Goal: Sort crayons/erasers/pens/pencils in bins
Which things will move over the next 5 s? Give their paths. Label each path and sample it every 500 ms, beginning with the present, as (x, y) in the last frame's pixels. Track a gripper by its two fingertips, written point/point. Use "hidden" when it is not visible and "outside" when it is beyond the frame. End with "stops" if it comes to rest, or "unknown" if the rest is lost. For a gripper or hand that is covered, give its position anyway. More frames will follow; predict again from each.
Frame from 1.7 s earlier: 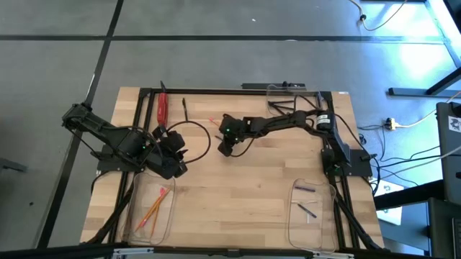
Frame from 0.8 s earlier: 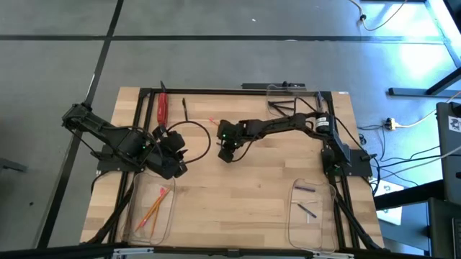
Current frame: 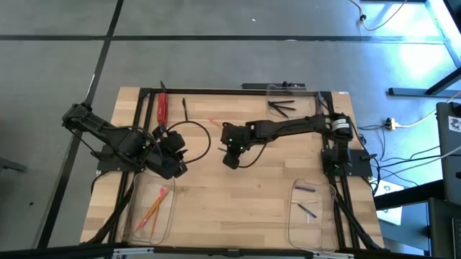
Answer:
dark blue crayon: (228, 152) (234, 155) (238, 156) hidden hidden hidden hidden hidden hidden hidden hidden
robot's left gripper: (184, 145)/(187, 150) (184, 145)/(187, 150) (185, 144)/(188, 149) (194, 146)/(196, 151) (202, 157)/(203, 163) (207, 165)/(206, 171) (208, 165)/(208, 172) (207, 172)/(206, 178) stops
robot's right gripper: (227, 152)/(228, 151) (233, 154)/(234, 153) (248, 163)/(248, 162) (270, 182)/(270, 180) (296, 195)/(296, 194) (311, 207)/(312, 205) (312, 207)/(313, 206) (310, 208)/(311, 207) (309, 208)/(310, 207) (307, 207)/(308, 206) (306, 210)/(307, 209)

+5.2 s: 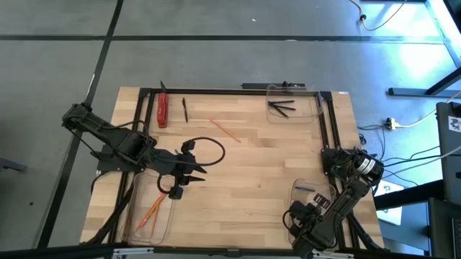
robot's left gripper: (206, 174)/(205, 180) (206, 173)/(205, 179) (192, 157)/(193, 162) (177, 151)/(180, 156) (171, 147)/(173, 152) (169, 137)/(172, 141) (169, 132)/(173, 135) (169, 128)/(173, 131) stops
robot's right gripper: (305, 210)/(307, 208) (306, 213)/(310, 209) (287, 209)/(292, 204) (252, 173)/(256, 168) (212, 143)/(215, 138) (207, 127)/(209, 122) (219, 132)/(221, 128) (226, 130)/(229, 126) (228, 134)/(231, 131) (229, 138)/(232, 135) (230, 139)/(232, 135)

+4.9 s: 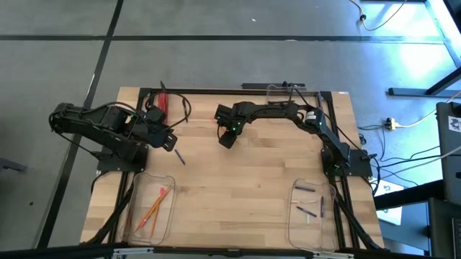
robot's right gripper: (230, 139)/(232, 135) (230, 137)/(231, 137) (230, 137)/(230, 137) (225, 136)/(225, 136) (222, 137)/(223, 135) (220, 133)/(223, 128) (216, 132)/(219, 126) (217, 135)/(220, 131) (217, 136)/(218, 134) stops

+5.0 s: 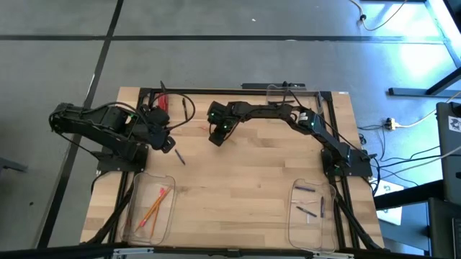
orange pencil: (218, 135) (218, 135) (218, 135) (218, 135) (218, 133) (221, 128) (223, 123) (225, 119) stops
robot's right gripper: (217, 137)/(217, 136) (216, 136)/(217, 136) (216, 136)/(217, 136) (216, 136)/(216, 136) (216, 136)/(216, 136) (217, 121)/(217, 120) (222, 121)/(225, 116) (223, 122)/(227, 117) (229, 124)/(233, 120) (236, 125)/(239, 120) (234, 127)/(237, 122)

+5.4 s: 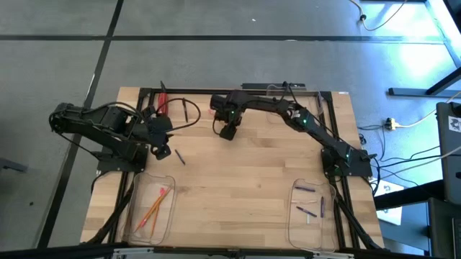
orange pencil: (225, 119) hidden hidden (218, 127) stops
robot's right gripper: (231, 132)/(233, 127) (229, 135)/(232, 130) (229, 135)/(232, 130) (229, 135)/(230, 133) (229, 134)/(229, 133) (228, 134)/(229, 133) (231, 136)/(231, 135) (231, 136)/(231, 135) (231, 136)/(231, 135) (228, 133)/(228, 132) (221, 136)/(222, 136)

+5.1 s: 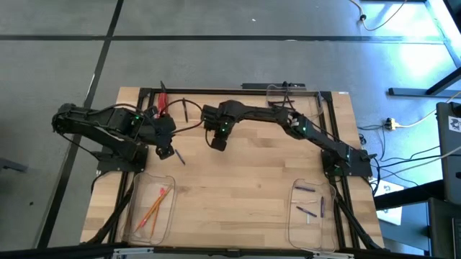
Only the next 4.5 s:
robot's right gripper: (220, 138)/(220, 137) (216, 138)/(218, 133) (213, 135)/(216, 129) (213, 134)/(216, 128) (214, 131)/(217, 125) (214, 134)/(217, 128) (214, 135)/(216, 131) stops

